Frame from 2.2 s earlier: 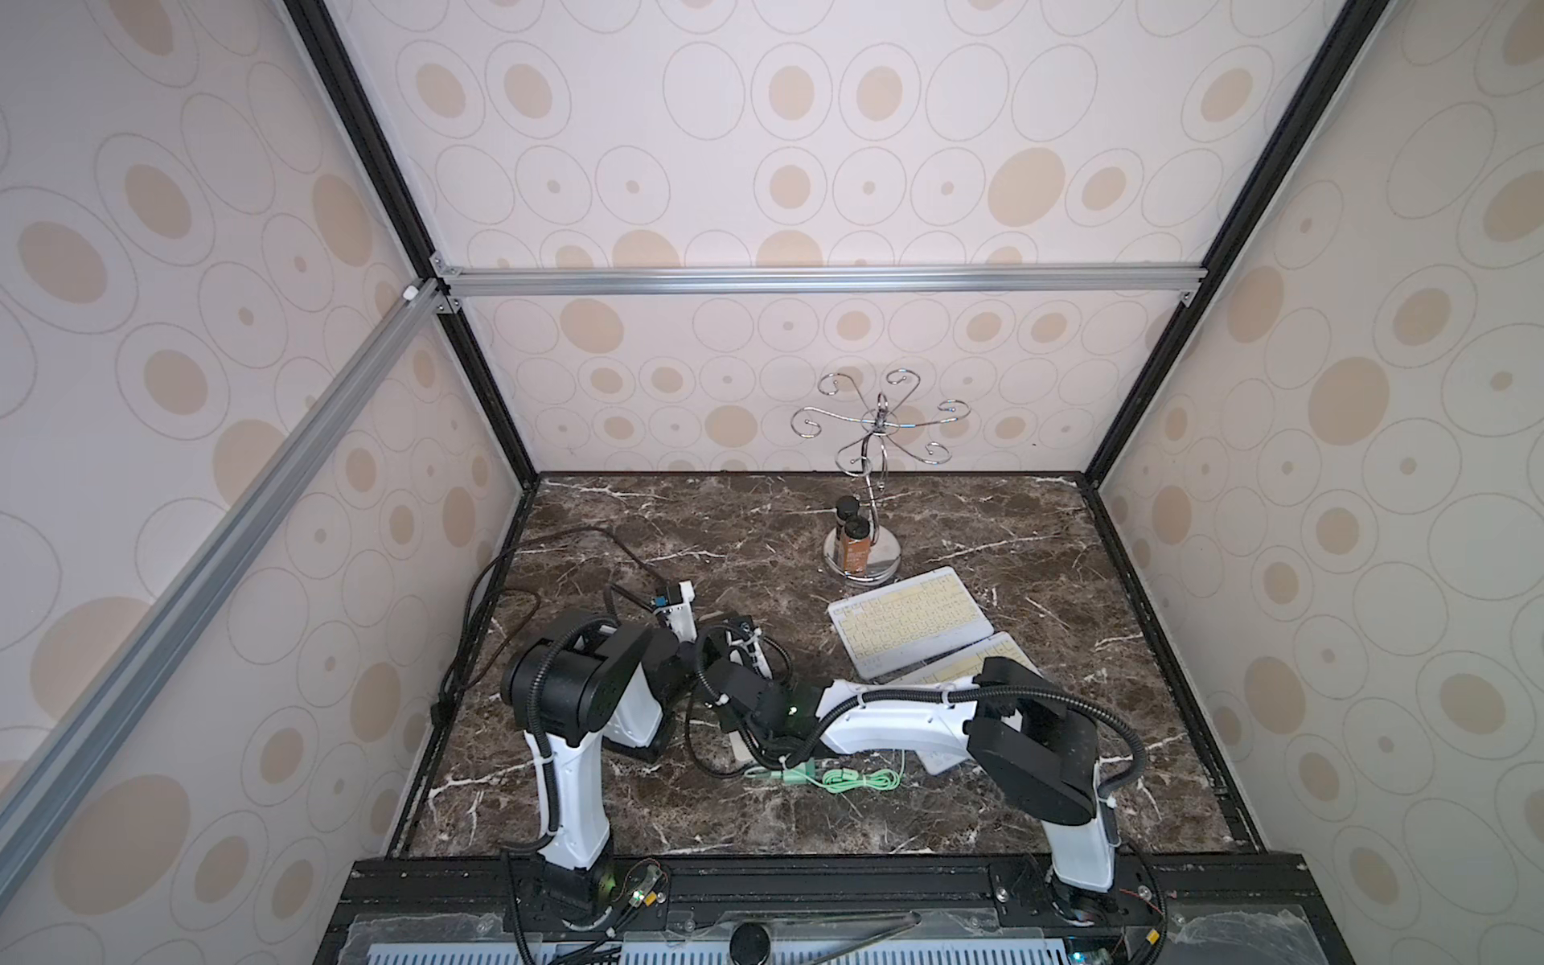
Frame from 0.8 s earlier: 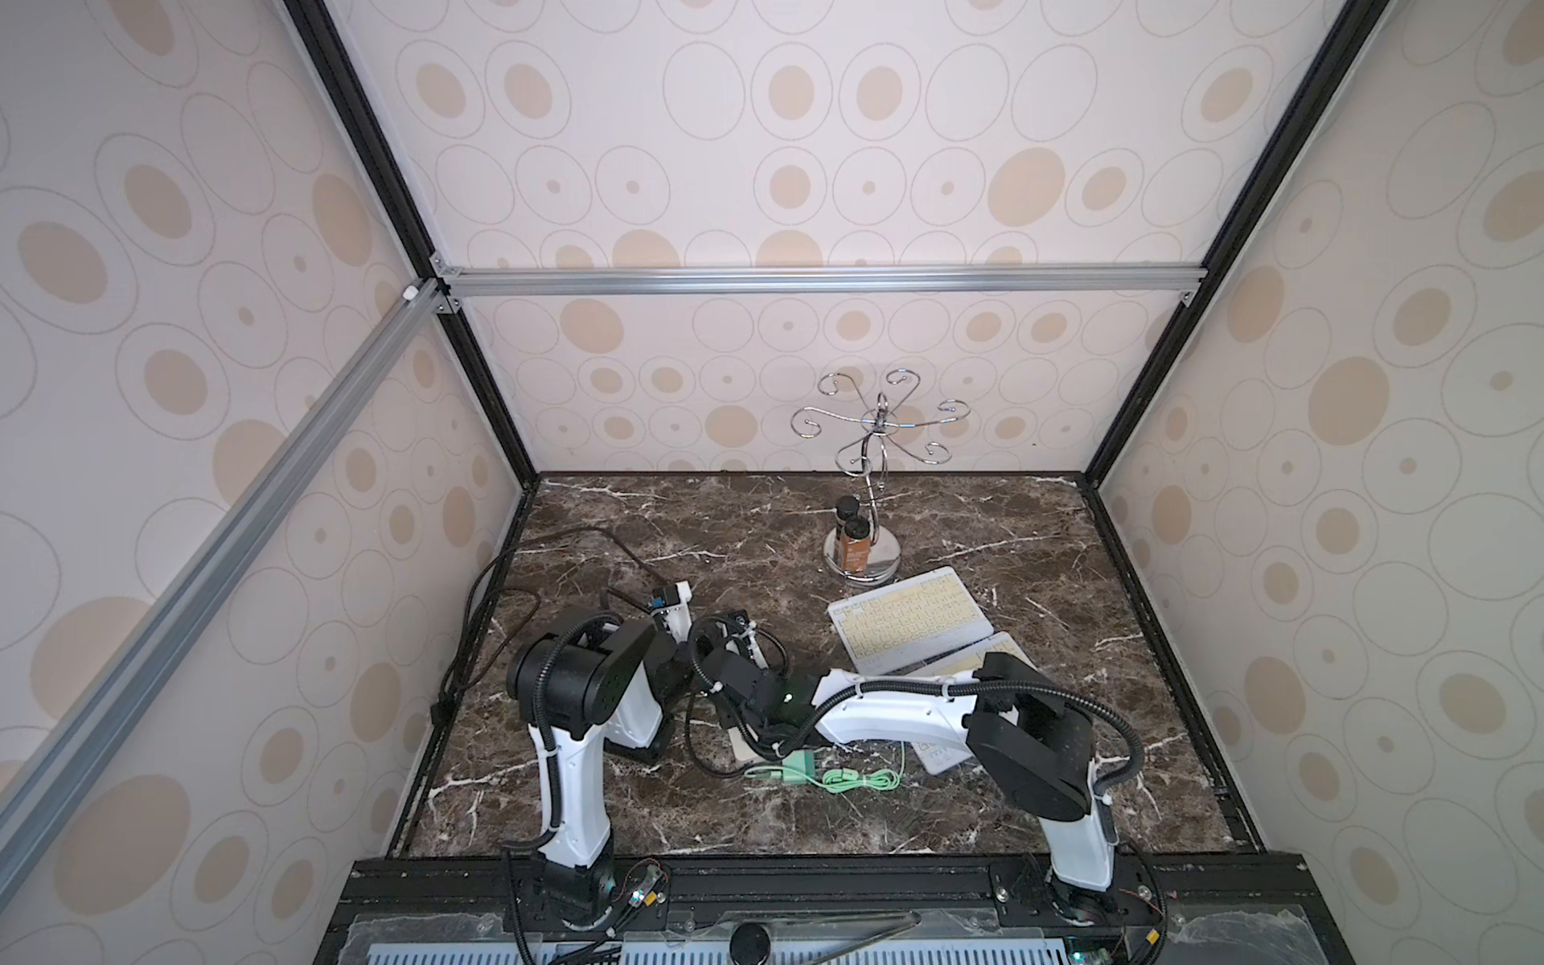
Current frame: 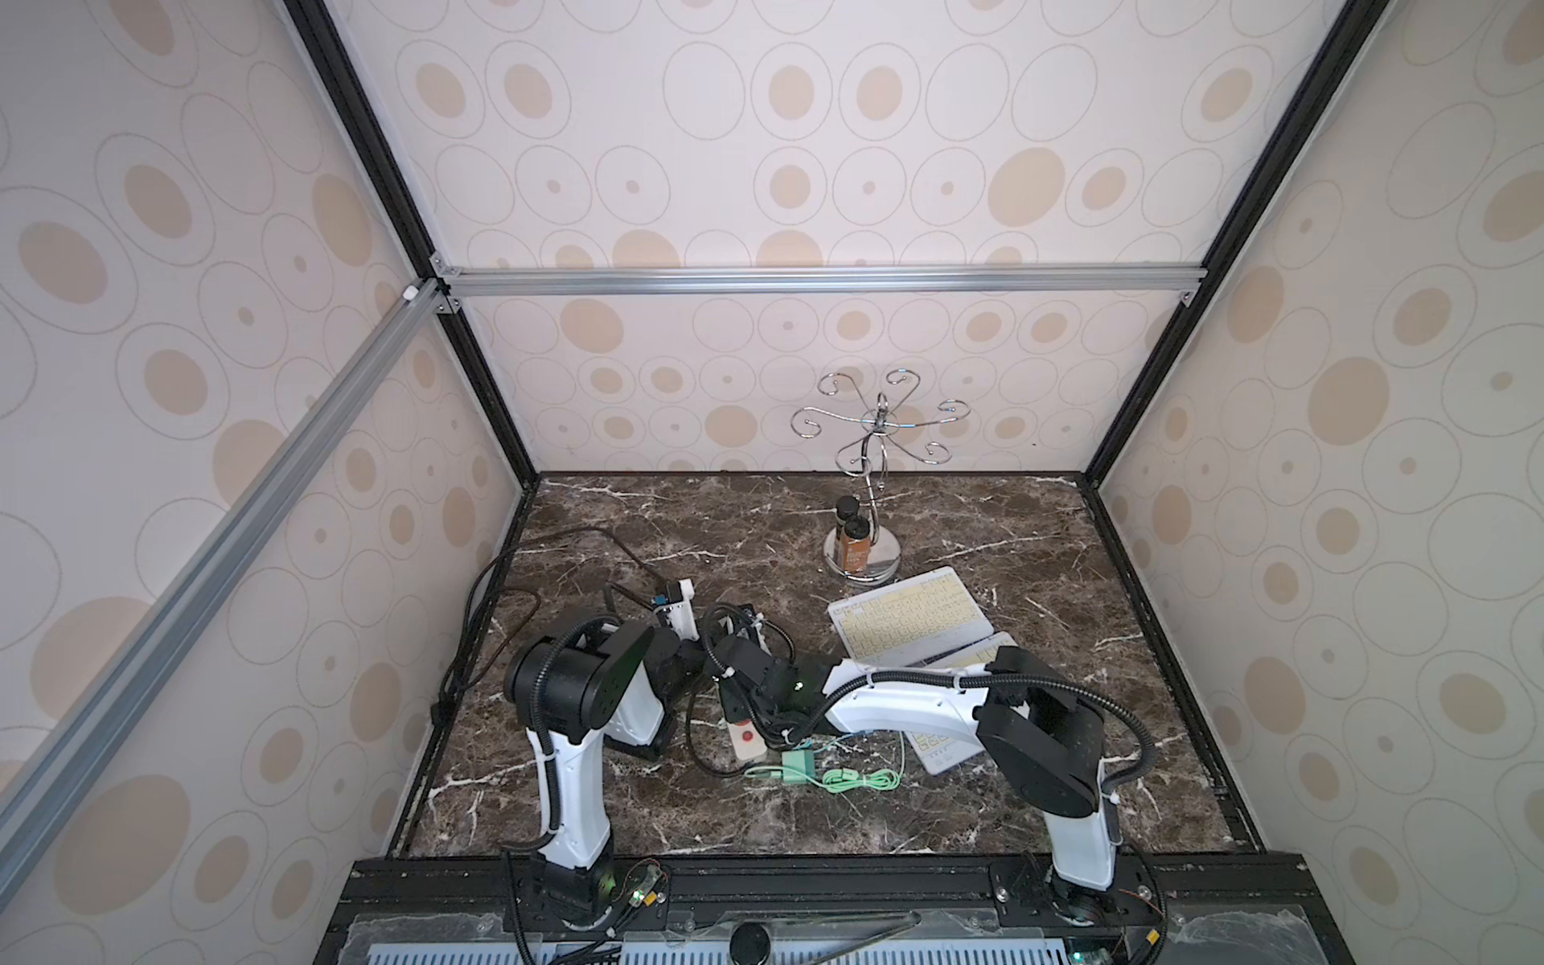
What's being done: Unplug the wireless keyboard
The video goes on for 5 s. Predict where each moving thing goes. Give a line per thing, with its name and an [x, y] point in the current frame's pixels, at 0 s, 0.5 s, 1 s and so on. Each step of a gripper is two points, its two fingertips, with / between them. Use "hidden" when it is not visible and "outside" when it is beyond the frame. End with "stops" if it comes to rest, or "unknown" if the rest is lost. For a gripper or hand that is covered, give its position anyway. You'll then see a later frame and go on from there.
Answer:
left gripper: [702, 639]/[717, 659] [705, 649]/[718, 669] [708, 659]/[720, 680] [712, 668]/[721, 690] [715, 671]/[724, 692] [719, 673]/[726, 695] [726, 655]/[733, 679] stops

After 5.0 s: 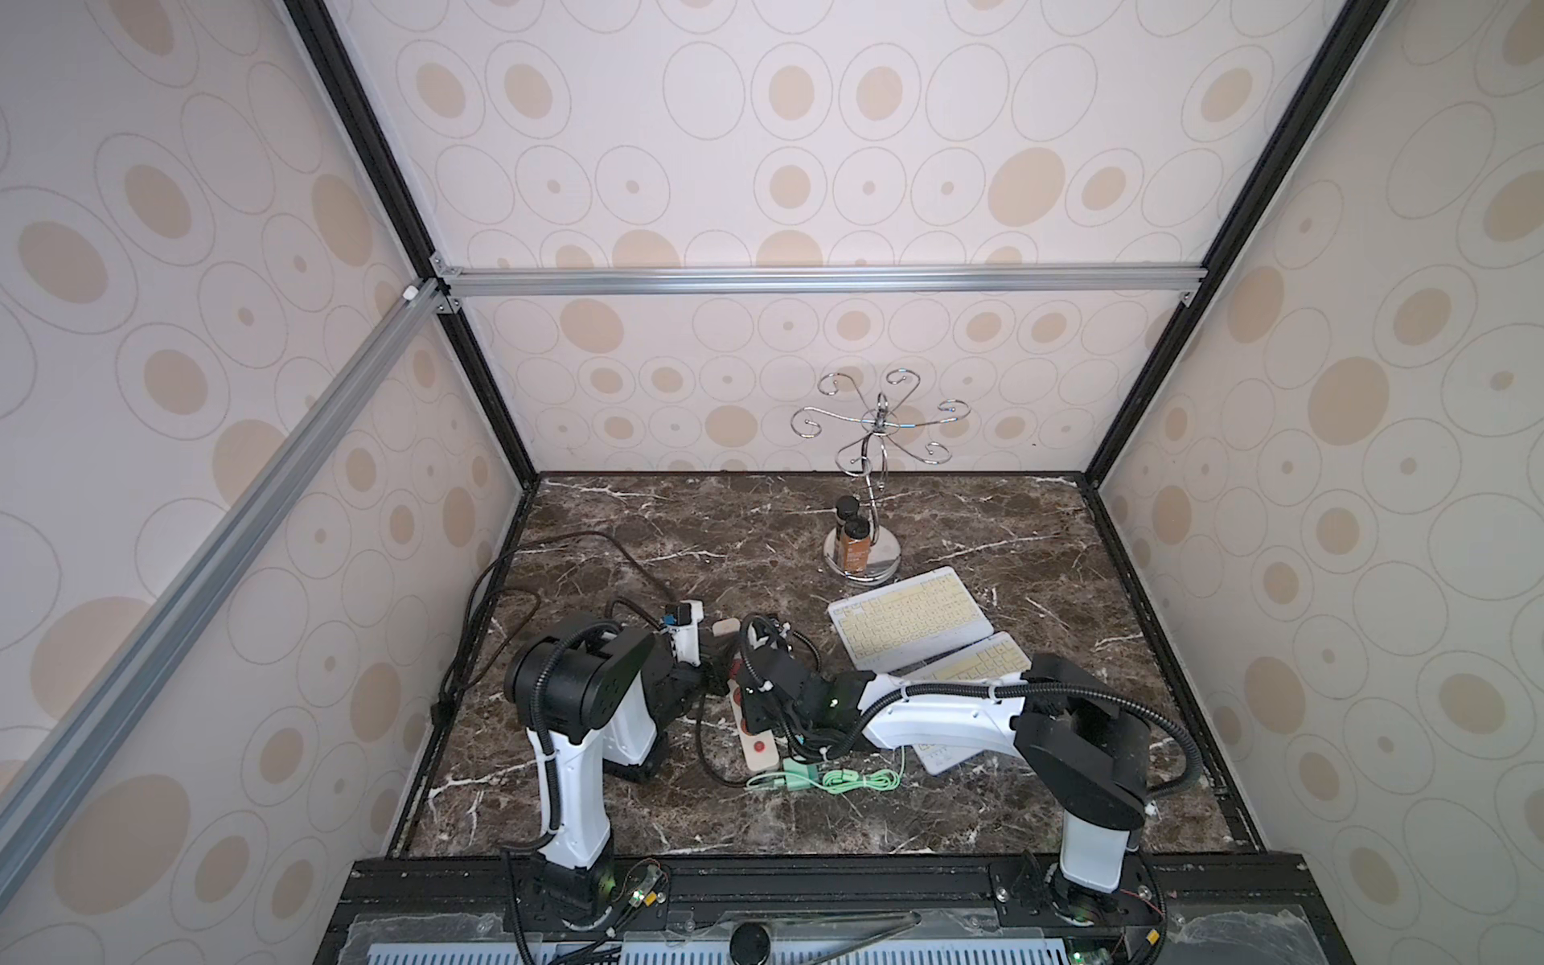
left gripper: [726, 654]/[731, 680] [730, 652]/[731, 682] [733, 650]/[738, 677] [742, 655]/[751, 681] [747, 656]/[756, 682] [750, 659]/[760, 684] [747, 674]/[758, 700] [728, 700]/[747, 729] [700, 680]/[729, 710] [676, 667]/[711, 695] [664, 661]/[699, 691]
right gripper: [741, 695]/[760, 685] [749, 697]/[768, 687] [745, 697]/[764, 688] [743, 700]/[762, 690] [744, 701]/[764, 691] [745, 702]/[765, 692] [745, 702]/[765, 691] [735, 702]/[754, 690] [716, 703]/[735, 690] [694, 692]/[713, 677] [687, 689]/[706, 673]

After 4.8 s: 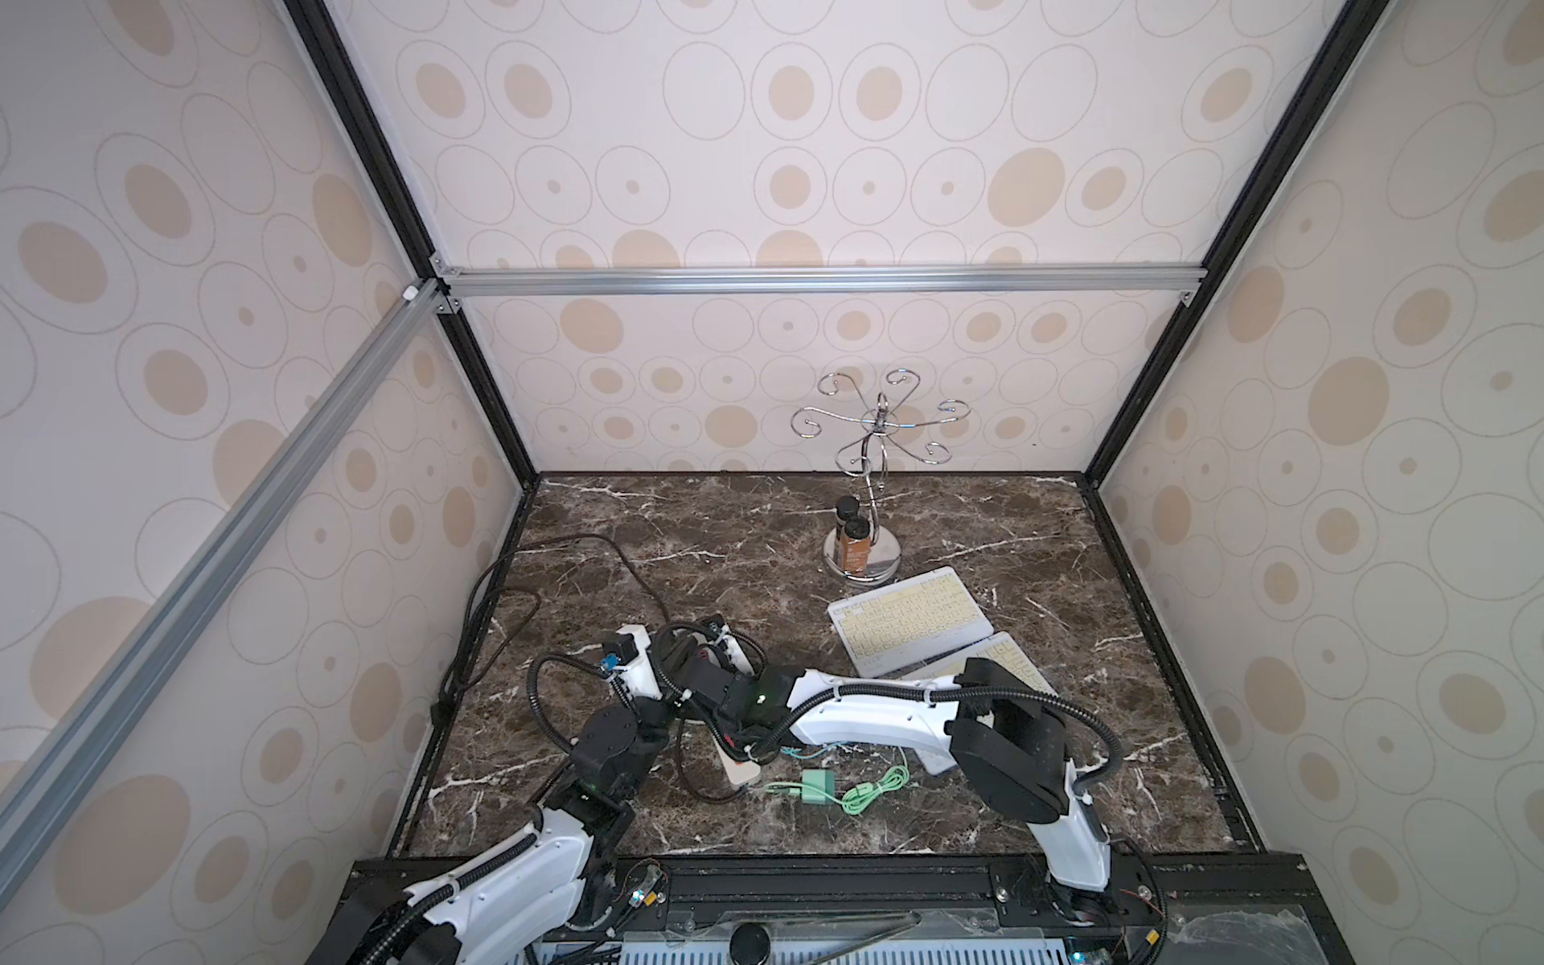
left gripper: [663, 661]/[700, 690] [664, 662]/[698, 693] [666, 663]/[696, 696] [670, 662]/[696, 699] [691, 639]/[694, 688] [621, 638]/[678, 652] [580, 643]/[669, 635] [579, 628]/[671, 623] [574, 612]/[669, 610] [553, 609]/[653, 609] [550, 644]/[644, 631]
right gripper: [683, 688]/[702, 671] [696, 693]/[715, 677] [709, 698]/[728, 683] [733, 709]/[749, 687] [804, 696]/[809, 659] [917, 625]/[983, 615] [972, 611]/[1065, 622] [973, 618]/[1062, 629] [969, 615]/[1058, 626] [983, 615]/[1071, 632] [989, 615]/[1076, 634]

